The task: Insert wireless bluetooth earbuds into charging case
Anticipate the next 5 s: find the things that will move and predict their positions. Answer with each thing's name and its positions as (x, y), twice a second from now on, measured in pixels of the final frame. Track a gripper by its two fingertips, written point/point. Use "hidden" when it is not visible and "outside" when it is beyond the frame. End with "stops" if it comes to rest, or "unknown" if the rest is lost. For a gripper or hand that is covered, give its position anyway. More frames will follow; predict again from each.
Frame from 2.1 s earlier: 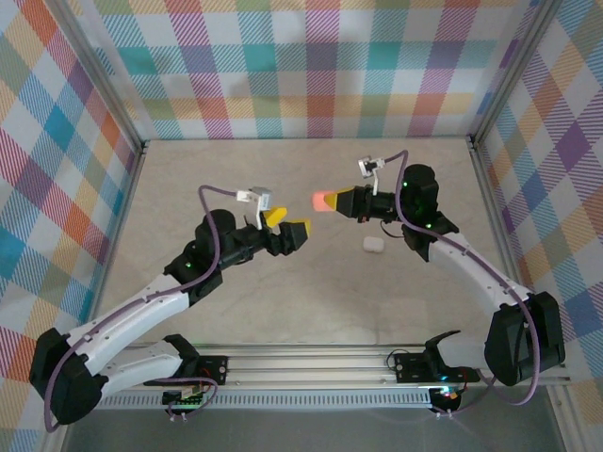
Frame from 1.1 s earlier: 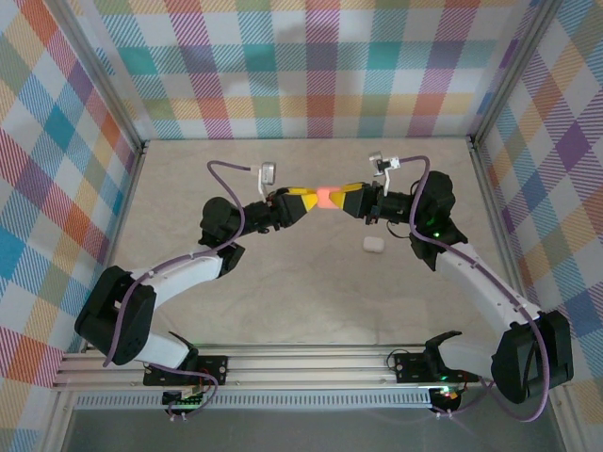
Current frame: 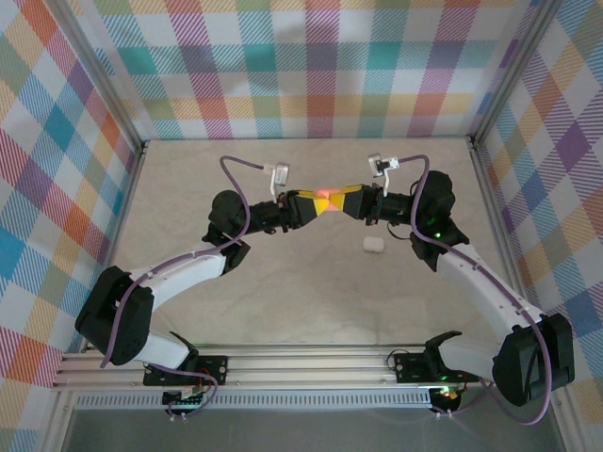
pink charging case: (328, 200) (329, 200) (319, 207) (308, 216) (299, 224) (298, 228) (301, 232) (304, 236) (302, 235) (298, 235) (294, 236)
small pink earbud: hidden hidden hidden hidden (361, 201) (361, 201) (361, 201) hidden hidden (331, 229) (330, 235)
robot's left gripper: (329, 198)/(329, 202) (331, 203)/(331, 204) (320, 215)/(321, 218) (305, 220)/(307, 224) (296, 230)/(299, 234) (296, 232)/(298, 235) (300, 237)/(303, 241) (303, 240)/(305, 244) (302, 239)/(304, 242) (296, 239)/(298, 243) (293, 240)/(295, 244)
robot's right gripper: (333, 195)/(334, 193) (333, 196)/(334, 194) (331, 186)/(335, 184) (336, 181)/(348, 180) (362, 195)/(372, 195) (352, 194)/(361, 193) (355, 195)/(365, 193) (357, 199)/(364, 197) (358, 198)/(360, 198) (340, 211)/(341, 211) (331, 234)/(332, 235)

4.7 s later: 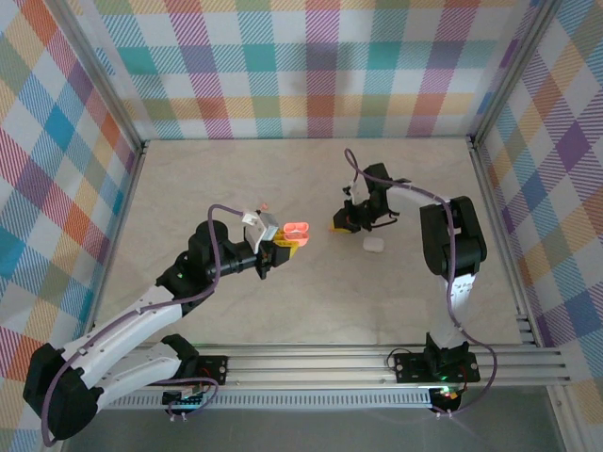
robot's right gripper: (332, 228)/(333, 229) (333, 233)/(335, 234) (340, 234)/(346, 235) (344, 227)/(351, 227) (329, 231)/(338, 225) (335, 238)/(344, 231) (333, 237)/(342, 229) (335, 238)/(342, 232) (335, 236)/(340, 233) (330, 231)/(336, 229) (332, 199)/(339, 197)

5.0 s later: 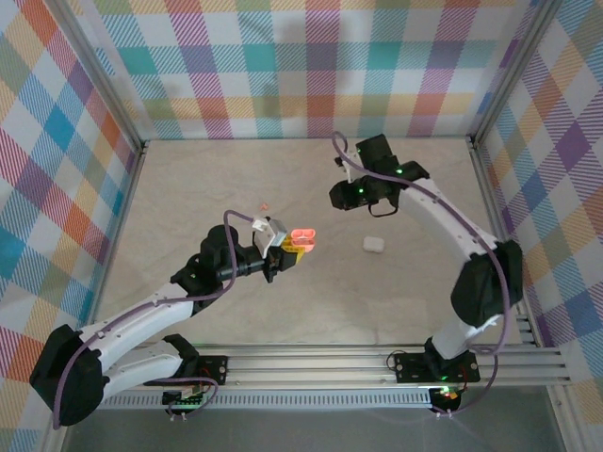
pink charging case: (302, 240) (310, 222) (311, 208) (308, 204) (307, 205) (306, 206) (303, 205) (290, 211) (270, 222) (259, 231) (251, 239)
small pink earbud: hidden hidden (313, 194) (308, 196) (309, 199) (310, 202) hidden hidden (269, 222) (263, 229) (255, 237)
robot's left gripper: (301, 244)/(304, 248) (309, 220)/(312, 223) (313, 210)/(316, 214) (310, 207)/(313, 210) (309, 210)/(312, 213) (308, 211)/(312, 215) (306, 209)/(309, 213) (302, 210)/(305, 213) (273, 224)/(277, 228) (233, 247)/(237, 250) (241, 253)/(245, 256)
robot's right gripper: (333, 198)/(339, 196) (329, 185)/(335, 182) (315, 191)/(319, 187) (312, 193)/(317, 189) (313, 197)/(318, 192) (307, 209)/(314, 198) (295, 205)/(309, 190) (294, 202)/(308, 190) (311, 181)/(326, 175) (286, 182)/(297, 182) (256, 192)/(269, 189)

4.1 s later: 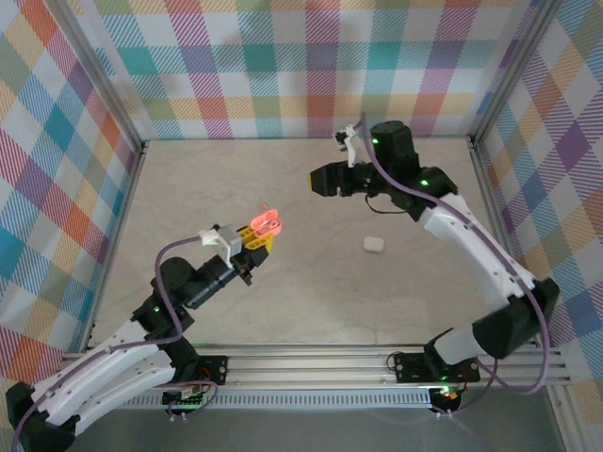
pink charging case: (266, 224) (258, 233) (250, 241) (243, 248) (242, 248) (241, 249) (262, 253) (277, 251) (277, 249) (276, 249) (284, 254)
small pink earbud: (269, 222) (261, 231) (253, 239) (247, 246) (246, 247) (245, 248) (267, 252) (282, 250) (282, 248) (281, 248) (289, 253)
small pink earbud: (264, 206) (264, 206) (264, 206) (264, 206) hidden hidden hidden hidden hidden (317, 249) hidden
robot's left gripper: (264, 230)/(268, 234) (233, 249)/(238, 252) (242, 253)/(245, 256) (242, 254)/(246, 257) (241, 255)/(245, 258) (240, 255)/(244, 259) (261, 259)/(264, 262) (277, 255)/(280, 259) (275, 253)/(278, 256) (275, 253)/(278, 256) (280, 258)/(283, 261)
robot's right gripper: (307, 178)/(321, 174) (279, 182)/(290, 181) (257, 193)/(270, 191) (256, 197)/(268, 197) (257, 205)/(264, 204) (265, 211)/(268, 211) (293, 218)/(296, 217) (315, 242)/(319, 240) (314, 243)/(322, 240) (318, 247)/(322, 245) (323, 240)/(327, 238)

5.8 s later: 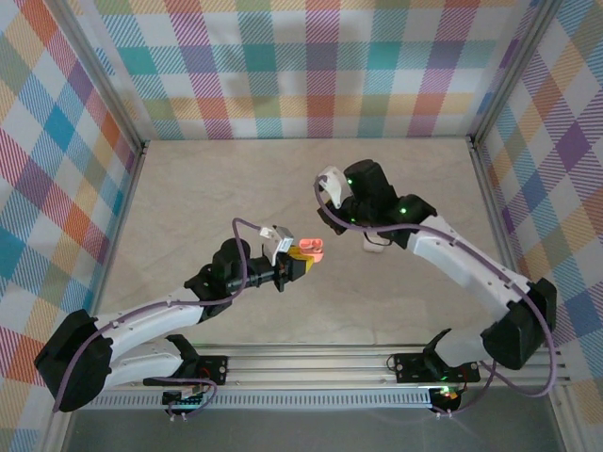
pink charging case: (311, 250) (314, 242) (314, 237) (311, 233) (308, 233) (305, 234) (305, 234) (306, 234) (310, 234) (318, 232) (318, 231)
small pink earbud: (316, 250) (319, 241) hidden hidden hidden hidden hidden hidden (314, 233) (323, 231) hidden
small pink earbud: hidden (309, 223) (307, 224) (304, 227) (302, 228) (300, 231) (300, 232) (300, 233) (304, 233) (314, 231) hidden
robot's left gripper: (311, 254)/(313, 258) (315, 244)/(318, 248) (316, 238)/(318, 242) (315, 235)/(317, 239) (314, 236)/(316, 239) (311, 238)/(313, 241) (307, 236)/(310, 240) (306, 236)/(308, 240) (307, 241)/(310, 244) (317, 234)/(319, 238) (316, 229)/(318, 233)
robot's right gripper: (321, 208)/(324, 204) (314, 207)/(317, 202) (307, 218)/(310, 213) (304, 221)/(306, 216) (301, 226)/(304, 221) (299, 232)/(304, 219) (287, 240)/(292, 223) (291, 224)/(298, 210) (315, 195)/(322, 190) (305, 213)/(309, 211) (309, 218)/(310, 216)

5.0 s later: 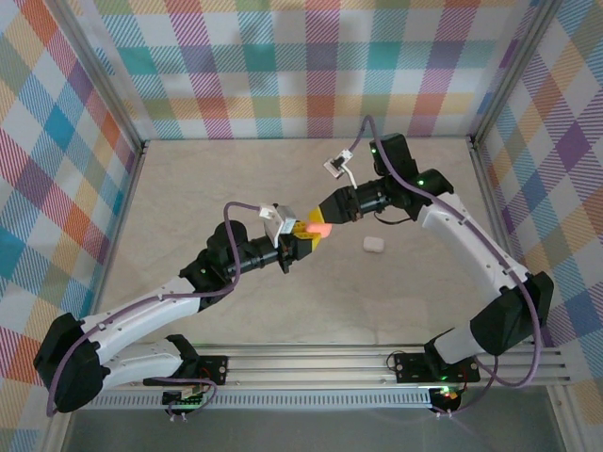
pink charging case: (318, 231) (300, 220) (303, 206) (312, 201) (309, 198) (305, 198) (306, 196) (306, 195) (306, 194) (303, 203) (309, 214)
robot's left gripper: (316, 229)/(318, 233) (295, 221)/(298, 224) (301, 208)/(303, 210) (311, 203)/(313, 204) (308, 201)/(309, 202) (305, 201)/(306, 202) (309, 200)/(310, 200) (309, 198)/(310, 199) (308, 198)/(309, 199) (304, 212)/(309, 212) (272, 228)/(296, 232)
robot's right gripper: (309, 218)/(311, 216) (332, 207)/(337, 206) (329, 197)/(333, 196) (325, 191)/(327, 191) (325, 192)/(328, 190) (315, 205)/(319, 202) (311, 202)/(313, 202) (313, 199)/(315, 199) (313, 198)/(313, 198) (310, 208)/(311, 208) (317, 214)/(319, 216)

